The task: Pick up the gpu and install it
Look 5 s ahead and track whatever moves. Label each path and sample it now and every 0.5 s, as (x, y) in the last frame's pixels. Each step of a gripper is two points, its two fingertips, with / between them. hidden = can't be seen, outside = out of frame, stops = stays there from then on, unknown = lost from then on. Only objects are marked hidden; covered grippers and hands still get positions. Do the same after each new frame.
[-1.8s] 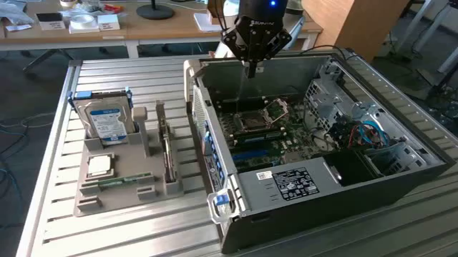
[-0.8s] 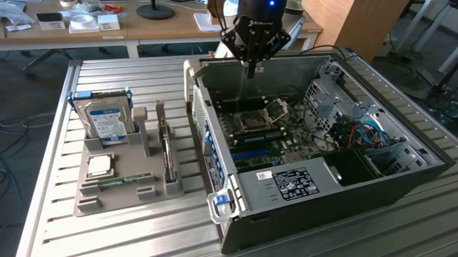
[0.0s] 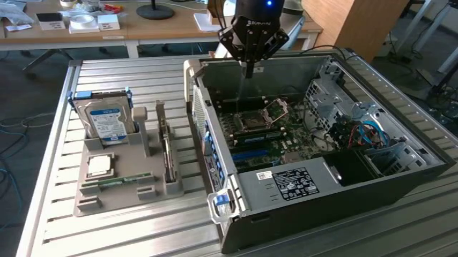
gripper: (247, 75)/(247, 75) (245, 75)/(245, 75) (243, 76)/(243, 76) (240, 76)/(240, 76) (238, 76)/(238, 76) (235, 76)/(235, 76) (233, 77)/(232, 77) (230, 77)/(230, 77) (228, 77)/(227, 77) (225, 77)/(225, 77) (222, 78)/(222, 78)

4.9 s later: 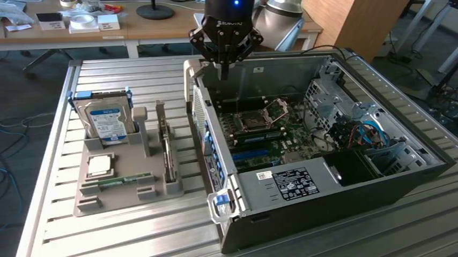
gripper: (223, 78)/(223, 78) (219, 78)/(219, 78) (215, 78)/(215, 78) (211, 79)/(211, 79) (207, 79)/(207, 79) (202, 80)/(202, 80) (197, 80)/(197, 80) (193, 80)/(192, 80) (187, 81)/(186, 81) (180, 82)/(179, 82) (174, 82)/(174, 82)

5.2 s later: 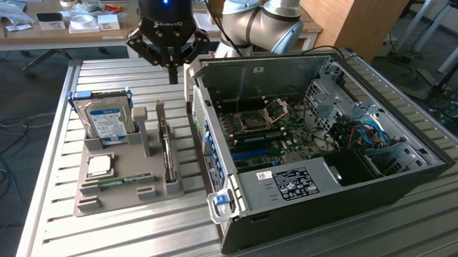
gripper: (174, 82)/(174, 82) (174, 82)/(173, 82) (174, 82)/(173, 82) (171, 83)/(170, 83) (165, 84)/(165, 84) (160, 85)/(160, 85) (158, 85)/(158, 85) (158, 86)/(158, 86) (158, 91)/(158, 91) (159, 97)/(158, 97) (157, 100)/(157, 100)

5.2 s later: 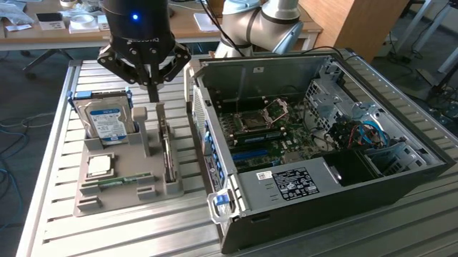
gripper: (155, 101)/(155, 101) (155, 101)/(154, 101) (155, 101)/(154, 101) (155, 101)/(154, 101) (159, 100)/(150, 101) (163, 100)/(146, 101) (164, 100)/(145, 102) (165, 104)/(146, 106) (165, 108)/(146, 109) stops

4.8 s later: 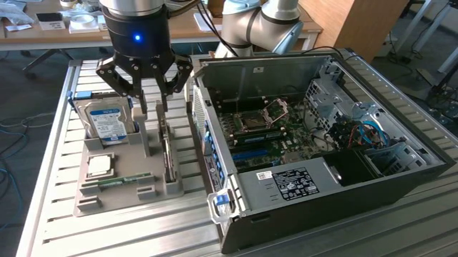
gripper: (165, 110)/(147, 112) (166, 111)/(147, 113) (166, 114)/(148, 116) (166, 117)/(148, 119) (167, 121)/(149, 122) (167, 124)/(150, 126) (168, 126)/(150, 128) (168, 126)/(150, 128) (168, 129)/(151, 131) (168, 132)/(151, 134) (169, 134)/(152, 136)

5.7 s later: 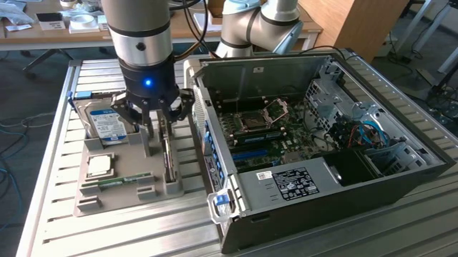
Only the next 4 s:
gripper: (171, 134)/(154, 136) (171, 134)/(155, 136) (172, 135)/(155, 137) (172, 137)/(156, 139) (173, 137)/(157, 139) (173, 139)/(157, 141) (173, 141)/(157, 143) stops

